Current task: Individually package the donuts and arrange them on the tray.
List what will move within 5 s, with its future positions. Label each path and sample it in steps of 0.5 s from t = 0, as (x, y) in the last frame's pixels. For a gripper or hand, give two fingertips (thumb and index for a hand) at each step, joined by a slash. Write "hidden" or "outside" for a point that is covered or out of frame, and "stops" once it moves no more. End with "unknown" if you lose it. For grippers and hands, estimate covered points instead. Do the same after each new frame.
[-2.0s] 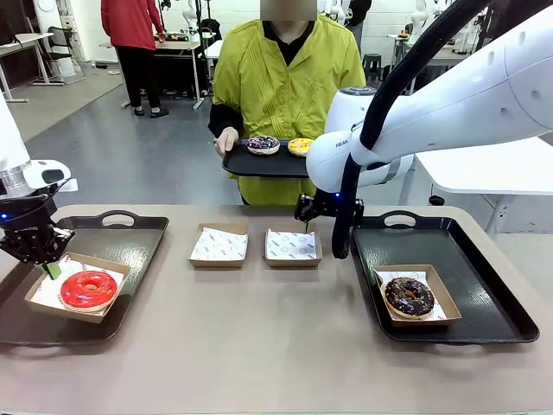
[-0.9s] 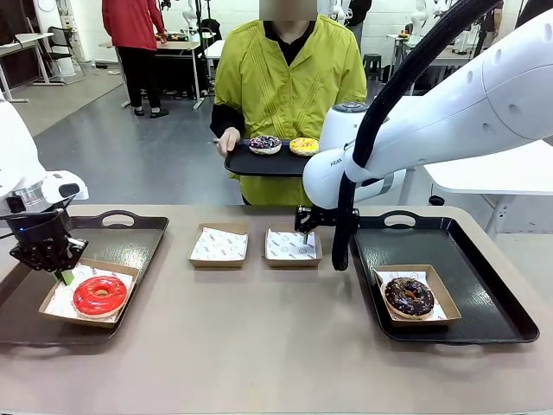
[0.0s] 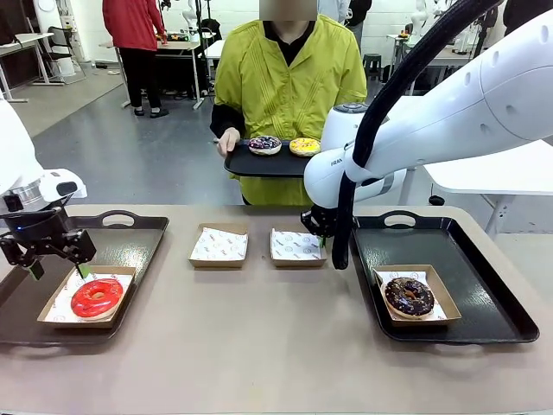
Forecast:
paper-lined cardboard box: (298, 246) (293, 240) (293, 200) (298, 178) (300, 177) (300, 177) (300, 177) (300, 178) (301, 178) (304, 178) (357, 185)
yellow sprinkled donut: (305, 147) (304, 146) (302, 145) (301, 144) (299, 142) (299, 135) (296, 138) (297, 159) (306, 175) (304, 177) (350, 185)
white-drizzled chocolate donut: (265, 145) (264, 145) (262, 144) (260, 144) (258, 144) (257, 144) (257, 145) (257, 146) hidden (246, 148) (242, 148)
small black serving tray: (288, 158) (286, 158) (285, 158) (283, 157) (280, 157) (279, 157) (279, 157) (279, 158) (276, 160) (270, 161) (265, 161)
hand on the left: (230, 150)/(226, 157) (228, 150)/(224, 157) (227, 148)/(222, 158) (241, 139)/(243, 145) (269, 131)/(285, 126) (283, 134)/(300, 128) (287, 141)/(306, 135) (286, 158)/(304, 156) (276, 166)/(284, 172) (222, 154)/(219, 162) (206, 154)/(202, 161)
robot's left gripper: (84, 276)/(43, 277) (82, 273)/(39, 277) (16, 217)/outside outside outside outside outside outside outside outside outside
robot's right gripper: (322, 246)/(321, 246) (320, 241)/(319, 241) (322, 195)/(321, 195) (329, 174)/(328, 174) (332, 174)/(331, 174) (330, 174)/(330, 174) (330, 174)/(330, 174) (330, 174)/(330, 174) (330, 174)/(330, 174) (331, 174)/(330, 174) (385, 178)/(385, 178)

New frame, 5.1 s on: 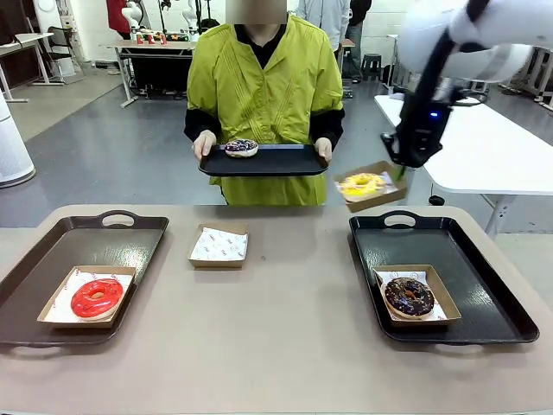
paper-lined cardboard box: (371, 187) (410, 202) (409, 209) (409, 207) (409, 207) (410, 209) (415, 216) (417, 226) (415, 232) stops
yellow sprinkled donut: (362, 187) (401, 202) (399, 210) (399, 207) (399, 207) (400, 209) (406, 217) (409, 227) (407, 232) stops
white-drizzled chocolate donut: (241, 148) (243, 148) (252, 147) (259, 146) (262, 144) stops
small black serving tray: (264, 161) (266, 160) (275, 159) (282, 159) (285, 157) stops
hand on the left: (205, 154)/(200, 161) (206, 154)/(202, 161) (216, 153)/(212, 160) (223, 151)/(218, 158) (226, 150)/(222, 156) stops
hand on the right: (321, 155)/(327, 162) (324, 155)/(330, 162) (333, 154)/(339, 161) (340, 155)/(345, 162) stops
robot's left gripper: outside (88, 143)/(60, 168) (149, 181)/(115, 192) (175, 213)/(139, 213) (174, 213)/(137, 213) (174, 213)/(138, 213) (195, 216)/(160, 214) (209, 222)/(175, 220) (215, 231)/(181, 230) (216, 235)/(183, 234) (202, 245)/(192, 244)
robot's right gripper: (401, 181)/(401, 181) (436, 196)/(435, 196) (434, 205)/(434, 205) (434, 203)/(434, 203) (434, 203)/(434, 203) (435, 204)/(434, 204) (443, 213)/(443, 213) (443, 223)/(442, 223) (438, 230)/(438, 230) (437, 231)/(437, 231) (452, 232)/(425, 226)

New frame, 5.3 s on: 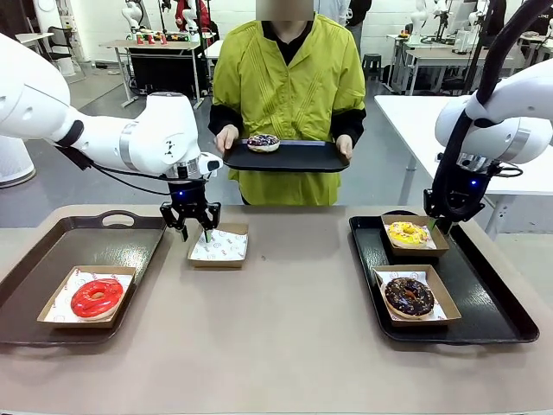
paper-lined cardboard box: (219, 246) (218, 246) (216, 238) (213, 195) (224, 175) (224, 173) (224, 174) (224, 176) (224, 176) (182, 175) (130, 173)
white-drizzled chocolate donut: (264, 143) (264, 143) (264, 144) (264, 148) (262, 146) (255, 124) (233, 164) (228, 178) (228, 179) (187, 178) (135, 178)
small black serving tray: (286, 156) (287, 156) (287, 156) (286, 160) (285, 159) (286, 157) (286, 160) (286, 163) (278, 164) (274, 164) (270, 163)
hand on the left: (227, 148)/(223, 155) (228, 147)/(224, 155) (232, 144)/(226, 153) (243, 133)/(231, 147) (269, 145)/(278, 143) (259, 126)/(271, 125) (246, 164)/(258, 161) (246, 153)/(258, 153) (224, 150)/(222, 156) (215, 152)/(210, 159) (211, 154)/(207, 161)
hand on the right: (343, 152)/(348, 159) (343, 152)/(349, 159) (344, 153)/(349, 160) (343, 155)/(348, 162) (340, 155)/(347, 162) (342, 155)/(347, 162) (342, 155)/(348, 162) (343, 157)/(348, 164) (337, 158)/(343, 165) (332, 158)/(338, 165) (328, 158)/(334, 165)
robot's left gripper: (209, 241)/(187, 240) (200, 241)/(194, 241) (196, 238)/(196, 238) (190, 191)/(190, 191) (196, 165)/(196, 165) (199, 163)/(198, 163) (198, 163)/(198, 163) (198, 164)/(198, 164) (198, 164)/(198, 164) (194, 162)/(194, 162) (114, 142)/(113, 142)
robot's right gripper: (447, 232)/(428, 229) (454, 231)/(422, 224) (455, 226)/(421, 216) (500, 202)/(484, 173) (551, 231)/outside (545, 237)/(551, 202) stops

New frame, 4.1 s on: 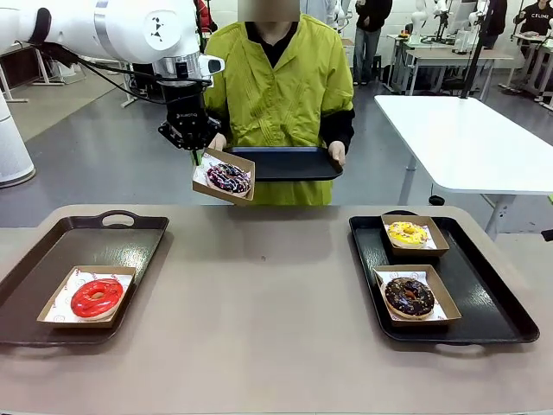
paper-lined cardboard box: (224, 176) (172, 174) (119, 172) (102, 215) (106, 228) (106, 230) (105, 232) (100, 233) (95, 238) stops
white-drizzled chocolate donut: (228, 179) (177, 178) (125, 177) (109, 221) (112, 234) (113, 236) (111, 237) (105, 238) (100, 241) stops
small black serving tray: (276, 164) (273, 163) (269, 163) (291, 160) (341, 146) (372, 137) (406, 137) (449, 153) (464, 161) stops
hand on the left: (218, 150)/(213, 157) (214, 152)/(209, 159) (210, 154)/(206, 161) (232, 156)/(232, 165) (293, 150)/(299, 159) (345, 146)/(350, 154) (401, 148)/(405, 155) (457, 167)/(460, 172) (476, 176)/(484, 184) stops
hand on the right: (335, 158)/(341, 165) (331, 158)/(337, 165) (327, 158)/(333, 165) (343, 152)/(349, 156) (366, 131)/(378, 135) (377, 118)/(390, 121) (387, 116)/(399, 119) (419, 137)/(429, 131) (431, 145)/(443, 136) stops
robot's left gripper: (198, 164)/(198, 164) (186, 157)/(186, 157) (96, 149)/(95, 149) (78, 203)/(77, 203) (82, 218)/(82, 218) (82, 218)/(82, 218) (82, 221)/(82, 221) (77, 222)/(76, 222) (85, 227)/(63, 225) (85, 223)/(58, 221) (80, 216)/(48, 215)

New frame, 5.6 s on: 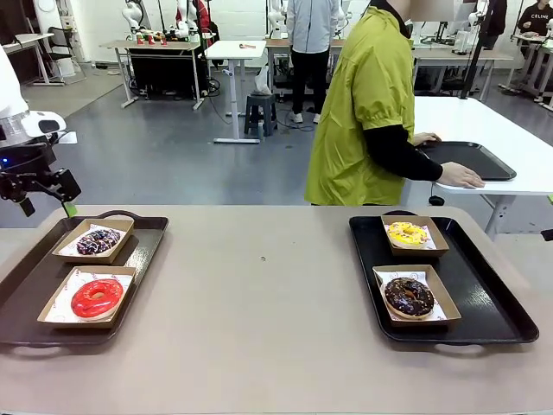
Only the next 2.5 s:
robot's left gripper: (71, 216)/(32, 215) (70, 205)/(33, 211) outside outside stops

